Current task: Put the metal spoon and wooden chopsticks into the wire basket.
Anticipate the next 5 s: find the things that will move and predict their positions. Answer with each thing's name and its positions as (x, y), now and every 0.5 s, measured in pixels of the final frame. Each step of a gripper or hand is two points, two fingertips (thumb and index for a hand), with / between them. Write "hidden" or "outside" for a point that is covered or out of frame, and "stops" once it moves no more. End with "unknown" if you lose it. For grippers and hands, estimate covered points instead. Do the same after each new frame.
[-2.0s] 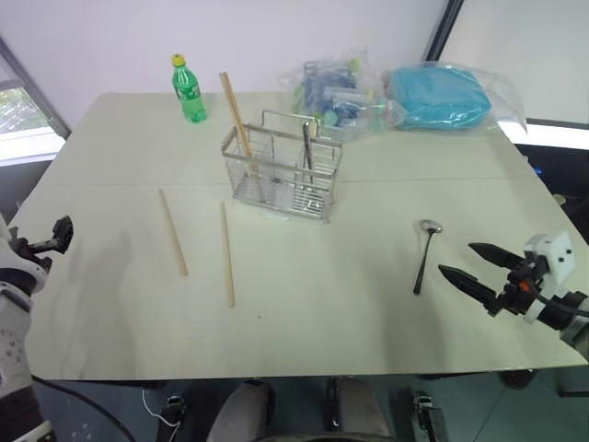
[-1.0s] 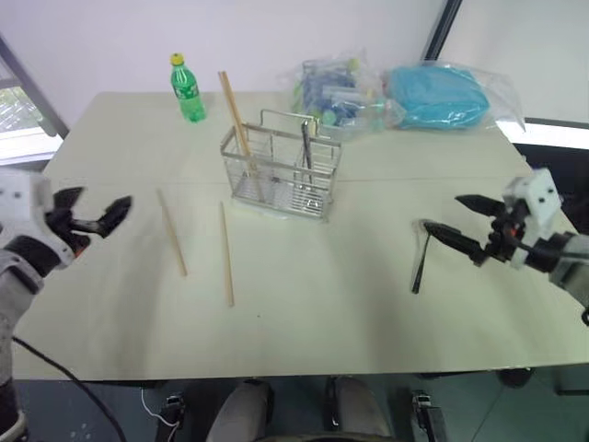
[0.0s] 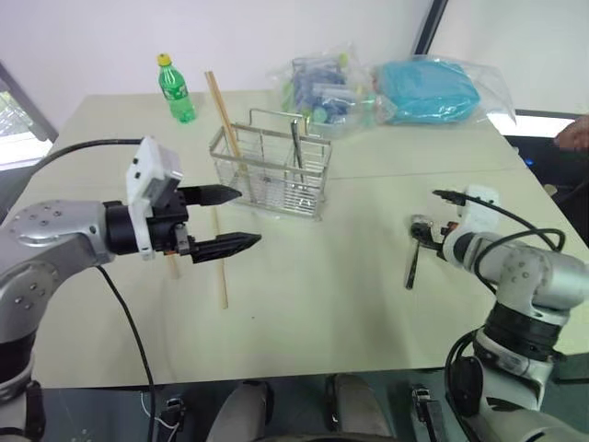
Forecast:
metal spoon: (416, 250) (411, 249) (421, 239) (364, 66) (297, 99) (297, 151) (299, 152) (301, 152) (301, 152) (305, 152) (306, 151)
wooden chopstick: (163, 235) (159, 238) (160, 236) (160, 236) (159, 237) (161, 236) (164, 234) (167, 233) (167, 233) (165, 228) (129, 55)
left gripper: (262, 237)/(243, 194) (269, 235)/(248, 191) (267, 222)/(245, 180) (257, 162)/(224, 131) (238, 117)/(196, 97) (193, 128)/(148, 119) (151, 155)/(106, 159) (159, 192)/(121, 192) (177, 192)/(139, 193) (156, 199)/(150, 199) (90, 4)/(83, 3)
right gripper: (411, 228)/(440, 225) (410, 227)/(424, 227) (415, 221)/(422, 220) (361, 41)/(368, 39) (290, 77)/(297, 76) (313, 68)/(352, 60) (337, 101)/(366, 76) (318, 249)/(324, 207) (320, 227)/(333, 192) (326, 214)/(341, 180) (328, 208)/(342, 177)
human hand: (562, 148)/(554, 142) outside (571, 118)/(563, 112) outside (569, 118)/(560, 112) (568, 171)/(561, 158) (571, 169)/(566, 157) outside outside outside outside

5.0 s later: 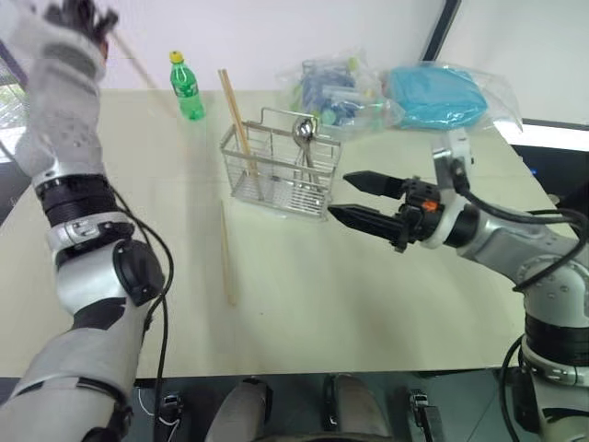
wooden chopstick: (129, 55) (205, 72) (217, 75) (214, 58) (229, 90) (240, 113) stops
wooden chopstick: (226, 252) (225, 253) (225, 253) (225, 253) (224, 253) (223, 254) (225, 253) (225, 253) (226, 253) (205, 247) (174, 232)
left gripper: (90, 4)/(83, 3) (190, 6)/(186, 6) (212, 25)/(208, 25) (207, 6)/(203, 6) (227, 32)/(216, 32) (234, 56)/(192, 56) (205, 154)/(165, 147) (228, 206)/(194, 200) (234, 218)/(210, 214) (200, 212)/(195, 211) (157, 196)/(152, 196)
right gripper: (328, 208)/(342, 177) (329, 209)/(346, 180) (336, 202)/(356, 178) (340, 195)/(362, 172) (342, 192)/(364, 170) (339, 194)/(361, 171) (334, 206)/(352, 178) (331, 228)/(346, 196) (331, 232)/(347, 200) (331, 231)/(346, 198) (330, 225)/(345, 192)

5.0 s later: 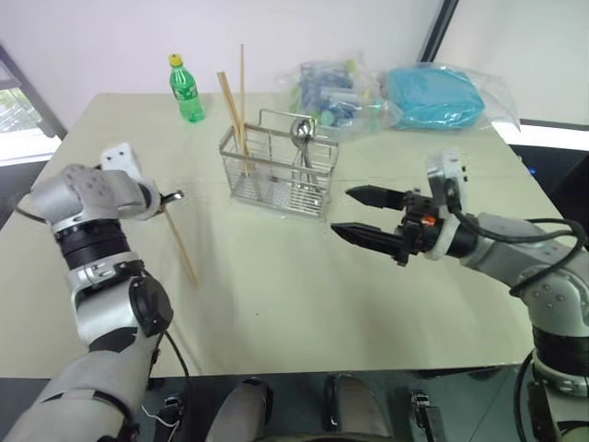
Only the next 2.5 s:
wooden chopstick: (243, 113) (243, 113) (243, 113) (241, 114) (237, 115) (231, 115)
wooden chopstick: (174, 232) (117, 183) (177, 43) (257, 75) (258, 125) (254, 125)
left gripper: (157, 196)/(152, 196) (89, 153)/(84, 154) (136, 0)/(131, 0) (261, 37)/(254, 35) (240, 84)/(202, 62) (179, 135)/(145, 92)
right gripper: (330, 225)/(345, 192) (339, 194)/(357, 163) (340, 175)/(361, 145) (349, 171)/(375, 145) (355, 175)/(379, 150) (361, 184)/(384, 157)

